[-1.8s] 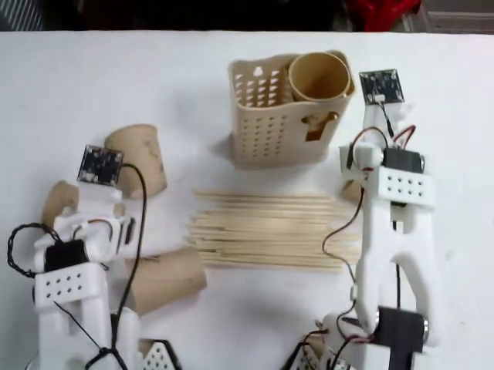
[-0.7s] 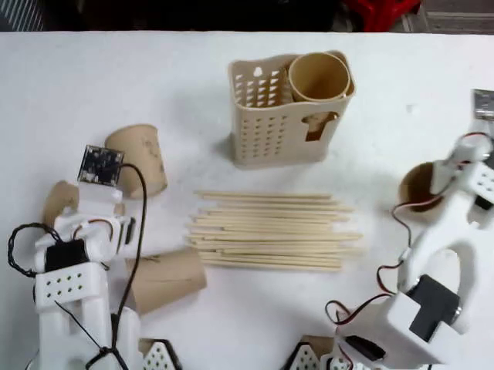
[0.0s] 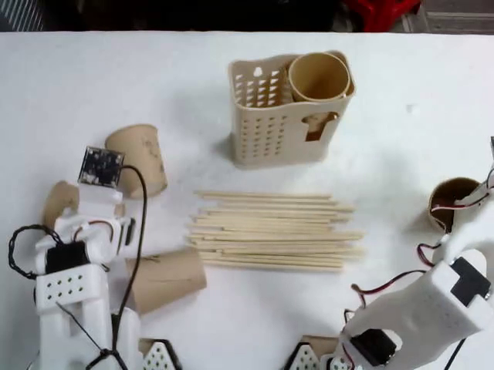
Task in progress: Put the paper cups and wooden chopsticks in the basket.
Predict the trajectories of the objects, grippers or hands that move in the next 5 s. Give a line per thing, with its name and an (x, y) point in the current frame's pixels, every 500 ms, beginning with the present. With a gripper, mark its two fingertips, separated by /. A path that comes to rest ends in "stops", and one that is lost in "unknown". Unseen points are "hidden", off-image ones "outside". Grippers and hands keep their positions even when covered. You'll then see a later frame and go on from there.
brown paper cup: (454, 207) (415, 147) (325, 75) (327, 75) (321, 81) (317, 84) stops
brown paper cup: (83, 211) (83, 210) (83, 210) (83, 210) (83, 210) (83, 210) (83, 211) (83, 213) (84, 214) (86, 215) (96, 205)
left gripper: (106, 209)/(115, 210) (107, 210)/(117, 211) (108, 210)/(117, 211) (108, 210)/(117, 212) (108, 210)/(117, 212) (100, 209)/(113, 208) (80, 204)/(103, 199) (60, 200)/(93, 190) (51, 201)/(87, 189) (58, 210)/(89, 199) (78, 204)/(101, 199)
right gripper: (468, 211)/(475, 215) (435, 151)/(443, 154) (354, 78)/(362, 79) (356, 77)/(365, 77) (348, 74)/(360, 76) (340, 85)/(358, 88) (342, 136)/(358, 136) (343, 187)/(358, 184) (340, 225)/(352, 220) (330, 241)/(340, 237) (330, 244)/(339, 239)

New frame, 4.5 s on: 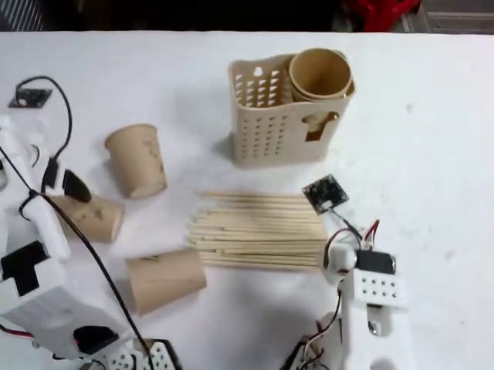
brown paper cup: (86, 215) (96, 205) (106, 194) (116, 183) (185, 130) (254, 77) (299, 48) (308, 55) (317, 62) (321, 68) (320, 74)
brown paper cup: (165, 280) (167, 282) (168, 284) (170, 286) (174, 290) (178, 294) (181, 297) (182, 298) (183, 299) (182, 298) (177, 293)
left gripper: (58, 210)/(89, 199) (78, 204)/(101, 199) (98, 198)/(113, 199) (117, 193)/(125, 199) (190, 142)/(197, 148) (262, 92)/(269, 97) (309, 63)/(316, 69) (316, 66)/(325, 73) (324, 69)/(334, 77) (295, 76)/(307, 83) (212, 87)/(227, 91)

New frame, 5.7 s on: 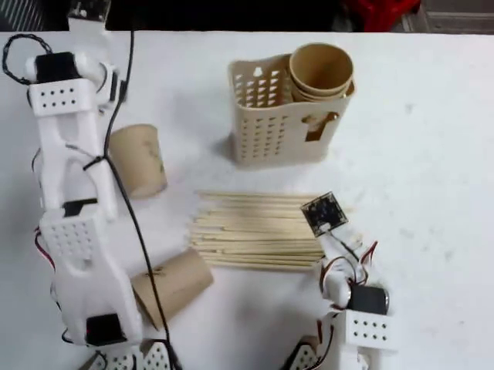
brown paper cup: (137, 160) (138, 176) (140, 190) (141, 203) (155, 205) (218, 159) (280, 113) (330, 74) (334, 67) (320, 74) (320, 74)
left gripper: (96, 104)/(113, 102) (103, 145)/(126, 138) (109, 168)/(128, 165) (115, 188)/(127, 190) (131, 195)/(138, 201) (190, 150)/(198, 155) (249, 105)/(257, 109) (297, 68)/(305, 71) (298, 60)/(308, 64) (256, 47)/(272, 54) (155, 49)/(174, 54)

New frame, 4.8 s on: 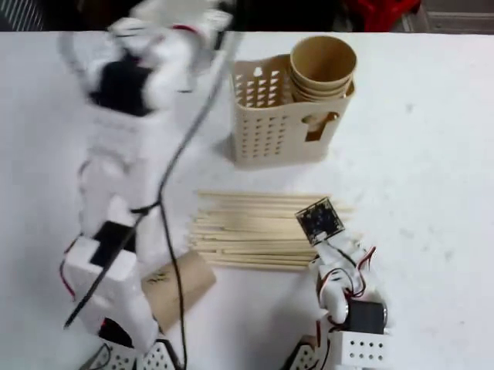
brown paper cup: (174, 290) (168, 284) (168, 284) (168, 284) (168, 284) (192, 305) (218, 322) (237, 329) (247, 332) (252, 333) (252, 333)
left gripper: (189, 35)/(207, 42) (105, 71)/(123, 72) (81, 153)/(98, 153) (104, 222)/(119, 222) (114, 245)/(125, 245) (117, 250)/(127, 251) stops

